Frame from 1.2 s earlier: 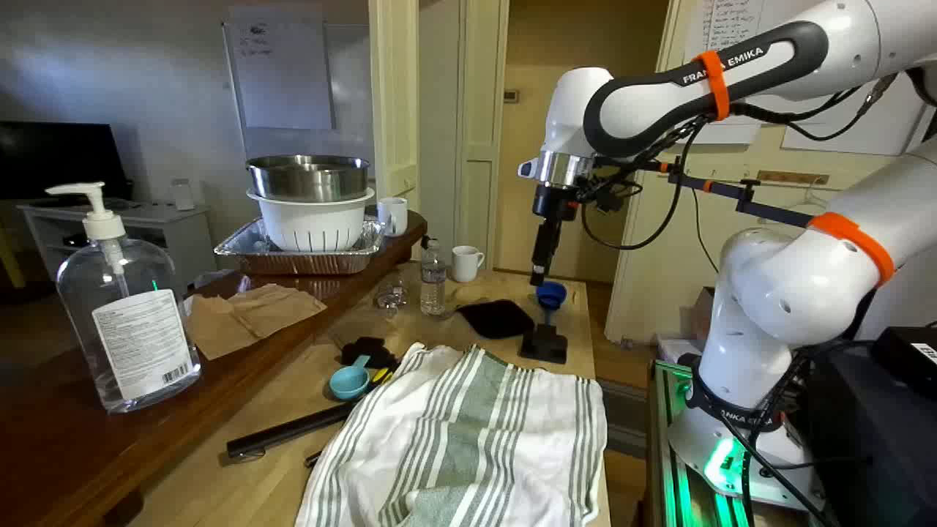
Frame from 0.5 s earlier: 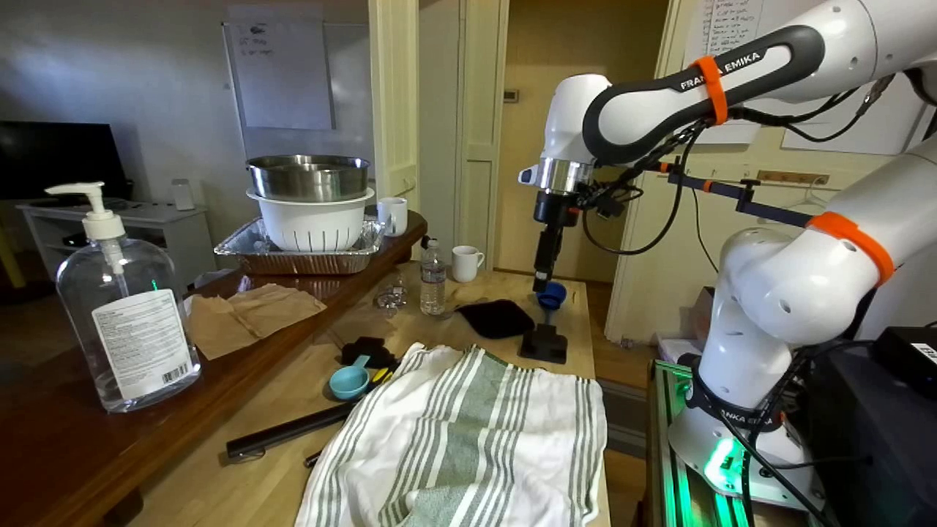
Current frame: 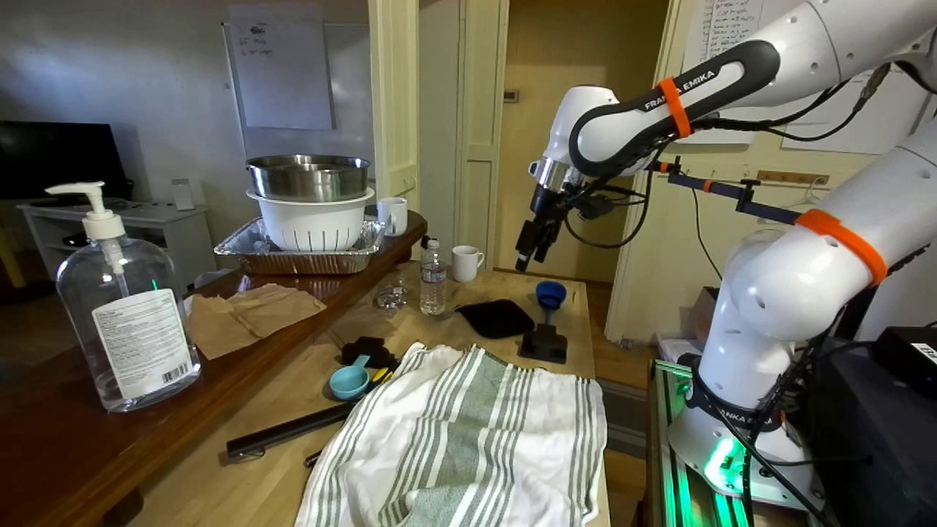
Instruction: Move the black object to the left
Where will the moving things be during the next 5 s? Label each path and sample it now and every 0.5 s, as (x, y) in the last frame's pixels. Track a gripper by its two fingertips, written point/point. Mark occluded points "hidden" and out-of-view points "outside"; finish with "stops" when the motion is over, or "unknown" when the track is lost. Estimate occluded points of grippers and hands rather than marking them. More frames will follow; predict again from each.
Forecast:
black pot holder: (496, 318) (496, 318) (496, 318) (496, 318) (496, 318) (496, 318) (496, 318) (493, 321) (488, 325) (482, 334) (479, 343)
gripper: (537, 262)/(521, 271) (534, 275)/(516, 286) (528, 281)/(509, 293) (514, 278)/(494, 288) (515, 286)/(494, 295) (518, 292)/(498, 302) (512, 302)/(493, 314) (504, 314)/(486, 325) (494, 322)/(480, 333) (485, 332)/(475, 343) (485, 347)/(478, 356)

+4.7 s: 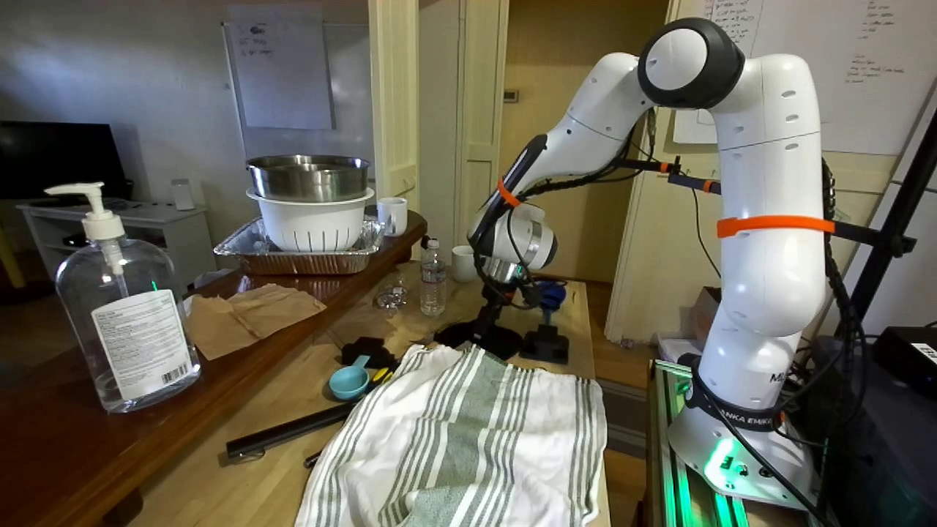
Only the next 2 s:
long black utensil: (299, 427) (284, 426) (276, 431) stops
gripper: (484, 339)/(476, 349) (484, 348)/(476, 357) (472, 320)/(463, 331) (479, 289)/(470, 300) (517, 274)/(519, 285)

